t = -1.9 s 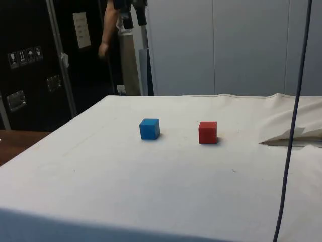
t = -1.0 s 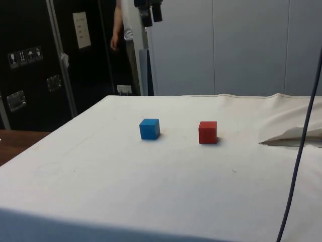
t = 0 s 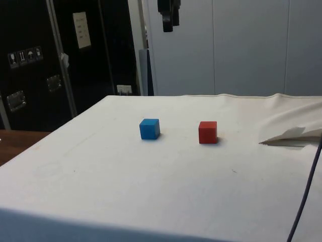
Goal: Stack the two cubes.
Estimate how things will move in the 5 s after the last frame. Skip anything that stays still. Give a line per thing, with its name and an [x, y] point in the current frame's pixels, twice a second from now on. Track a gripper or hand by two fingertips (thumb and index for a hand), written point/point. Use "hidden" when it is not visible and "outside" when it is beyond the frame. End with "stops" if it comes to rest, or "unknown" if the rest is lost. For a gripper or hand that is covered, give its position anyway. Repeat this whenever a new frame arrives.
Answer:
robot gripper: [168, 31]/[175, 25] [181, 42]/[187, 36] [190, 51]/[195, 47] [195, 60]/[199, 55] [198, 65]/[200, 57] [201, 77]/[204, 69] [205, 94]/[209, 85] [206, 105]/[211, 94] [208, 116]/[213, 105] [208, 125]/[212, 113] [208, 130]/[212, 117]

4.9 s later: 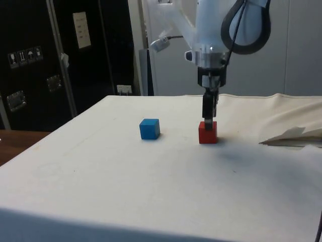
red cube: [208, 132] [208, 132] [208, 131] [208, 130] [203, 119] [199, 108] [197, 104] [191, 103] [180, 101] [164, 101] [151, 102]
robot gripper: [208, 129]/[212, 116] [207, 134]/[211, 121] [208, 136]/[211, 125] [208, 138]/[210, 129] [202, 127]/[205, 118] [198, 116]/[201, 108] [196, 111]/[199, 103] [190, 110]/[194, 102] [178, 109]/[183, 101] [162, 108]/[168, 101] [149, 110]/[155, 102]
human hand: outside [125, 48]/[124, 51] [119, 51]/[118, 55] [115, 54]/[115, 58] [117, 54]/[117, 58] stops

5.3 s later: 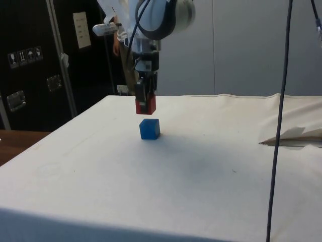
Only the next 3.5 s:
red cube: [146, 104] [145, 105] [144, 106] [146, 108] [146, 113] stops
robot gripper: [143, 112]/[150, 104] [142, 113]/[149, 105] [141, 114]/[148, 106] [144, 116]/[150, 108] [144, 120]/[151, 113] [143, 124]/[150, 115] [140, 115]/[149, 107] [136, 106]/[147, 98]

